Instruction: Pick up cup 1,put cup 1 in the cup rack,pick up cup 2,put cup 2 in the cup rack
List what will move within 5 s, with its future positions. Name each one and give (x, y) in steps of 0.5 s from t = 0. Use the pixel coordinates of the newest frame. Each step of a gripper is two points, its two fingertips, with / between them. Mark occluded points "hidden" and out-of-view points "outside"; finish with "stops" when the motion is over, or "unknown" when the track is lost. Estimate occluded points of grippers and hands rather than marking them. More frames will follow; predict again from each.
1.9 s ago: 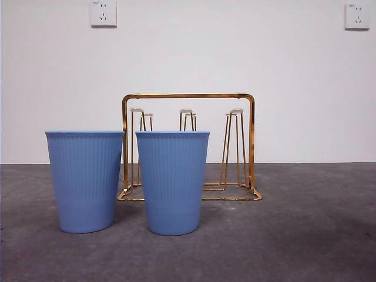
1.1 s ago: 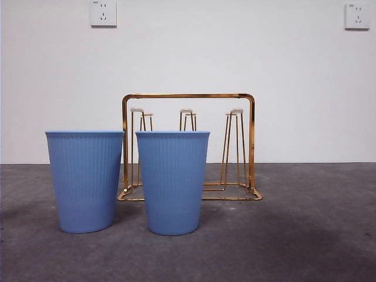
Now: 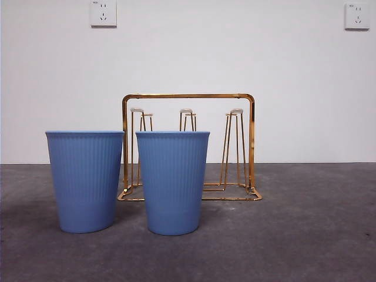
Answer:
blue ribbed cup: (173, 180) (173, 180) (173, 180) (173, 180) (173, 180) (173, 180) (173, 179) (179, 171) hidden hidden hidden
right gripper: outside outside outside outside (267, 0)/(298, 30) (189, 115)/(243, 136) (190, 144)/(222, 159) (214, 143)/(219, 144) outside outside outside

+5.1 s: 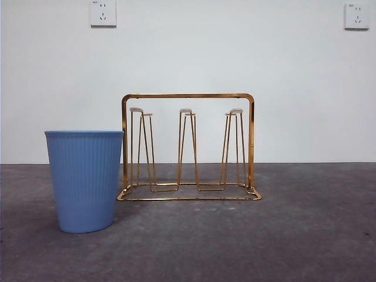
blue ribbed cup: hidden hidden hidden hidden hidden (237, 0) (248, 20) (242, 58) (238, 84) (237, 106) (236, 130)
left gripper: outside outside outside outside outside outside (228, 7)/(269, 0) (221, 43)/(261, 37) (218, 69)/(258, 67) (216, 90)/(257, 90) (216, 113)/(256, 115)

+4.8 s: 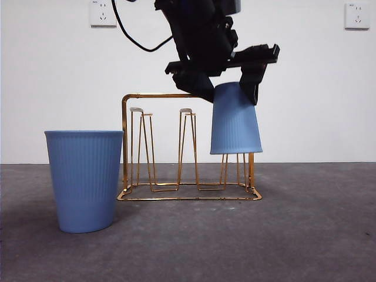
blue ribbed cup: (236, 120) (237, 142) (236, 142) (238, 143) (231, 143) stops
blue ribbed cup: (85, 179) (85, 179) (85, 179) (85, 179) (85, 179) (85, 179) (85, 179) (85, 179) (85, 179) (87, 177) (121, 37)
right gripper: outside outside outside outside outside outside outside (164, 0)/(187, 34) (112, 92)/(150, 110) (114, 144)/(128, 148) outside
left gripper: (216, 103)/(256, 105) (217, 125)/(257, 127) (215, 130)/(257, 131) (213, 141)/(262, 140) (206, 143)/(259, 140) (209, 152)/(268, 139) outside outside outside outside outside

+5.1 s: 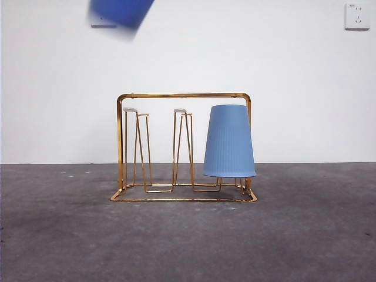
blue ribbed cup: (129, 0) hidden hidden hidden hidden hidden hidden hidden hidden (106, 17) (111, 31)
left gripper: outside outside outside outside outside outside outside outside outside (83, 3)/(136, 7) (90, 20)/(138, 23)

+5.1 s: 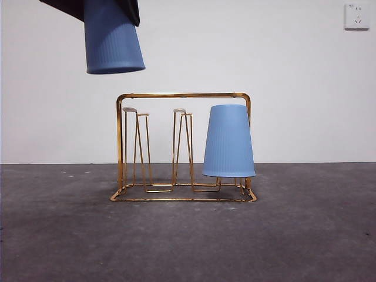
blue ribbed cup: (112, 35) (119, 63) (126, 93) (129, 128) (129, 141) stops
left gripper: (91, 24)/(138, 26) (99, 55)/(144, 58) (107, 84)/(151, 88) (112, 118)/(154, 124) (112, 131)/(155, 137) (110, 131)/(153, 137) (107, 142)/(157, 145) (88, 137)/(138, 138) (56, 53)/(109, 30) outside outside

